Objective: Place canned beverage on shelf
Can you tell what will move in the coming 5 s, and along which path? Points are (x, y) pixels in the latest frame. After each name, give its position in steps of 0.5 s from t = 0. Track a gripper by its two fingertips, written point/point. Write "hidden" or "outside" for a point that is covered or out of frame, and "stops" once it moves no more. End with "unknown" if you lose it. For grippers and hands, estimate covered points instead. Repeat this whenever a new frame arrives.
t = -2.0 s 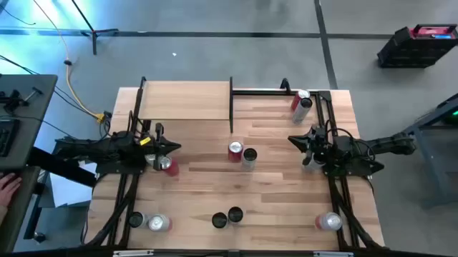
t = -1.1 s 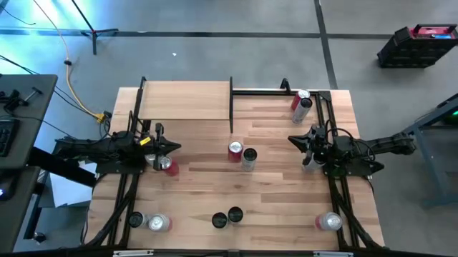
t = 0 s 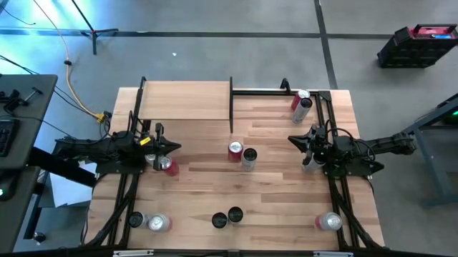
robot's left gripper: (181, 146)/(181, 147) (181, 146)/(181, 147) (180, 144)/(180, 145) (178, 135)/(178, 135) (177, 123)/(177, 124) (177, 103)/(178, 104) (175, 97)/(179, 102) (177, 99)/(182, 106) (180, 102)/(183, 109) (182, 106)/(185, 115) (183, 108)/(184, 116)
robot's right gripper: (288, 137)/(288, 137) (288, 137)/(288, 137) (288, 137)/(288, 137) (289, 133)/(289, 133) (300, 113)/(300, 113) (295, 96)/(299, 94) (288, 83)/(304, 79) (297, 91)/(315, 90) (298, 101)/(315, 102) (298, 104)/(314, 107) (297, 106)/(310, 108)

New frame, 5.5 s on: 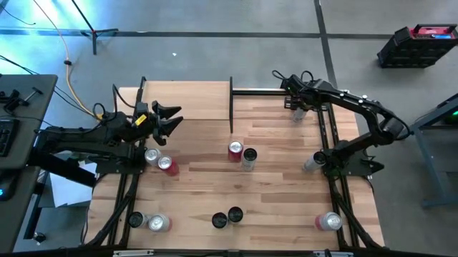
silver can with black lid: (302, 111) (302, 111) (300, 112) (285, 117) (275, 117) (267, 117) (260, 117) stops
robot's right gripper: (297, 106)/(309, 107) (296, 104)/(310, 106) (297, 104)/(308, 105) (282, 112)/(293, 114) (263, 110)/(275, 110) (259, 107)/(270, 108) (256, 109)/(267, 110) (254, 109)/(269, 109) (254, 105)/(268, 98) (257, 115)/(257, 100) (260, 115)/(259, 101)

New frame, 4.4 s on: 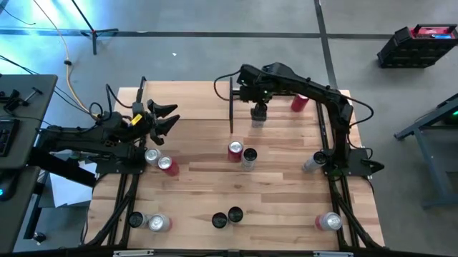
robot's right gripper: (254, 113)/(256, 98) (261, 115)/(260, 101) (263, 118)/(261, 105) (260, 116)/(261, 106) (256, 106)/(267, 102) (257, 111)/(268, 110) (256, 115)/(267, 114) (254, 115)/(269, 113) (264, 118)/(276, 109) (275, 116)/(274, 103) (272, 112)/(271, 107)

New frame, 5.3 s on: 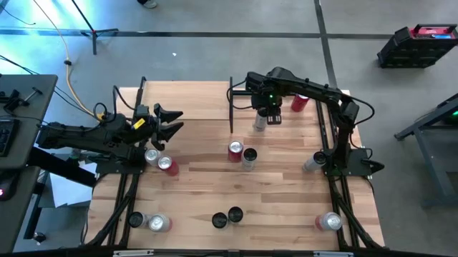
silver can with black lid: (261, 119) (259, 121) (258, 123) (255, 125) (252, 128) (251, 129) (251, 129) (252, 128) (251, 119) (238, 110) (222, 103)
robot's left gripper: (183, 113)/(184, 123) (184, 115)/(184, 125) (184, 116)/(184, 126) (184, 118)/(183, 128) (184, 117)/(183, 127) (185, 114)/(185, 124) (186, 112)/(187, 123) (180, 110)/(182, 122) (177, 110)/(179, 122) (172, 108)/(175, 119) (183, 104)/(188, 115)
robot's right gripper: (272, 113)/(272, 110) (266, 126)/(266, 123) (268, 114)/(268, 111) (261, 127)/(261, 124) (258, 125)/(256, 116) (255, 129)/(253, 113) (256, 131)/(254, 116) (255, 130)/(254, 119) (256, 119)/(258, 108) (243, 110)/(247, 99) (228, 102)/(231, 90)

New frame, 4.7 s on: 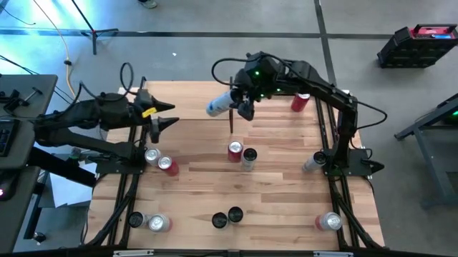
silver can with black lid: (223, 103) (222, 103) (222, 103) (221, 104) (221, 104) (222, 104) (222, 104) (218, 104) (212, 101) (214, 99) (216, 97)
robot's left gripper: (175, 107)/(179, 118) (192, 100)/(198, 112) (214, 93)/(220, 109) (222, 95)/(227, 112) (225, 96)/(229, 113) (228, 97)/(231, 113) (229, 99)/(232, 111) (222, 97)/(225, 110) (218, 93)/(218, 104) (221, 90)/(221, 100) (224, 90)/(224, 100)
robot's right gripper: (230, 105)/(234, 93) (228, 105)/(231, 93) (229, 106)/(231, 93) (228, 107)/(230, 95) (228, 108)/(229, 96) (226, 110)/(227, 97) (227, 110)/(228, 97) (231, 98)/(233, 81) (245, 87)/(250, 70) (223, 102)/(232, 85) (219, 106)/(229, 90)

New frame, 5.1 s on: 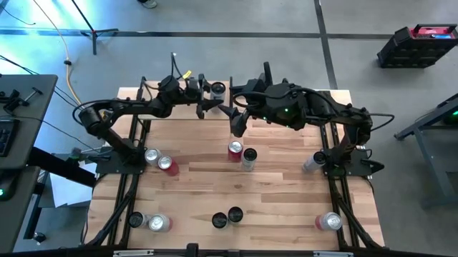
robot's left gripper: (224, 89)/(224, 99) (226, 91)/(226, 101) (226, 91)/(226, 102) (225, 89)/(225, 101) (221, 88)/(222, 101) (222, 87)/(224, 100) (219, 82)/(220, 97) (192, 69)/(193, 87) (181, 70)/(180, 85) stops
robot's right gripper: (219, 105)/(229, 90) (219, 105)/(229, 90) (221, 108)/(231, 93) (223, 110)/(233, 94) (217, 111)/(228, 93) (214, 107)/(225, 88) (215, 104)/(225, 85) (221, 96)/(223, 75) (217, 96)/(213, 79) (215, 98)/(209, 81) (216, 101)/(210, 86)

